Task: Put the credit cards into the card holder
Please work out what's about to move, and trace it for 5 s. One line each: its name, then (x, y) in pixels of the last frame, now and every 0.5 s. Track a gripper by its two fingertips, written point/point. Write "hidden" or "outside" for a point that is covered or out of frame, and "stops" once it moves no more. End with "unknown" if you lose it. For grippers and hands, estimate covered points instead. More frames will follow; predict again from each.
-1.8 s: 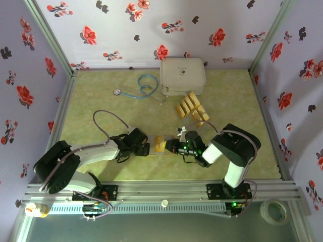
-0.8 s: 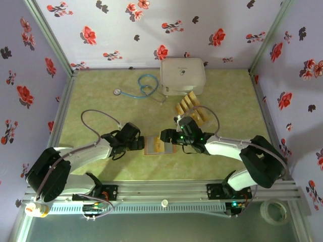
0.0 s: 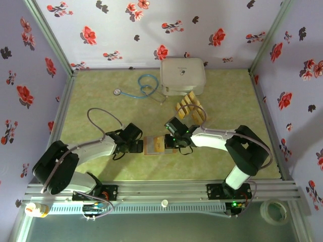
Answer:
gold credit card: (159, 144) (158, 145) (157, 145) (156, 145) (155, 145) (153, 145) (151, 146) stops
robot's right gripper: (168, 144)/(168, 144) (165, 144)/(165, 144) (160, 143)/(160, 143) (159, 143)/(159, 143) (161, 143)/(161, 143) (158, 142)/(158, 142) (155, 144)/(155, 144) (155, 140)/(155, 140) (157, 142)/(157, 142) stops

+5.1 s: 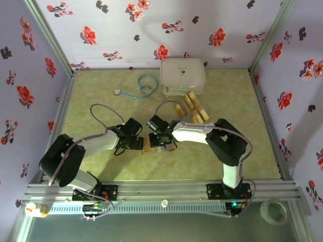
robot's left gripper: (122, 143)/(139, 144) (120, 142)/(138, 143) (119, 141)/(137, 140) (123, 148)/(140, 148) (123, 149)/(141, 149) (124, 148)/(141, 149) (124, 148)/(141, 149) (124, 148)/(142, 149) (118, 141)/(135, 139) (114, 143)/(132, 140) (117, 145)/(134, 142)
robot's right gripper: (155, 143)/(155, 143) (155, 141)/(155, 141) (160, 135)/(167, 135) (160, 136)/(168, 135) (161, 136)/(169, 135) (161, 138)/(169, 138) (160, 137)/(167, 138) (156, 139)/(162, 139) (145, 139)/(152, 139) (142, 142)/(150, 142) (147, 134)/(153, 134)

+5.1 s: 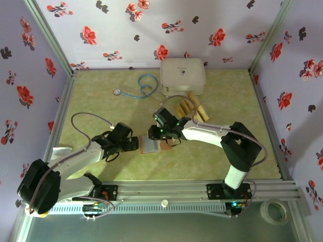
robot's right gripper: (150, 135)/(154, 135) (154, 140)/(154, 140) (153, 142)/(153, 142) (152, 138)/(154, 138) (180, 116)/(189, 115) (196, 118)/(205, 116) (195, 119)/(201, 118) (194, 119)/(200, 118) (197, 118)/(203, 117) (196, 120)/(201, 119) (196, 120)/(199, 119)

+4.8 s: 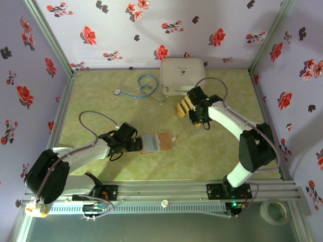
gold credit card: (197, 119) (196, 118) (195, 117) (189, 114) (171, 128) (168, 131) (165, 133) (162, 135) (158, 136) stops
robot's left gripper: (121, 145)/(138, 144) (121, 145)/(138, 144) (121, 145)/(139, 144) (125, 140)/(143, 140) (128, 143)/(146, 144) (126, 144)/(144, 146) stops
robot's right gripper: (196, 120)/(200, 119) (197, 119)/(198, 119) (197, 117)/(197, 117) (192, 114)/(192, 114) (174, 129)/(174, 129) (171, 132)/(171, 132) (169, 135)/(169, 135) (164, 138)/(164, 138) (162, 137)/(162, 137) stops

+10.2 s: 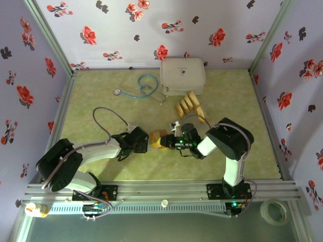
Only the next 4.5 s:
brown card holder with clear sleeves: (152, 141) (153, 140) (158, 140) (160, 140) stops
gold credit card: (155, 140) (156, 138) (161, 139) (161, 139) (162, 139) (161, 139) (160, 140) stops
robot's right gripper: (158, 142)/(159, 142) (157, 139)/(162, 140) (161, 139)/(170, 139) (167, 131)/(170, 130) (171, 135)/(172, 135) (168, 136)/(169, 136) (164, 138)/(165, 138) (160, 140)/(160, 140) (162, 136)/(162, 136) (164, 135)/(164, 135)

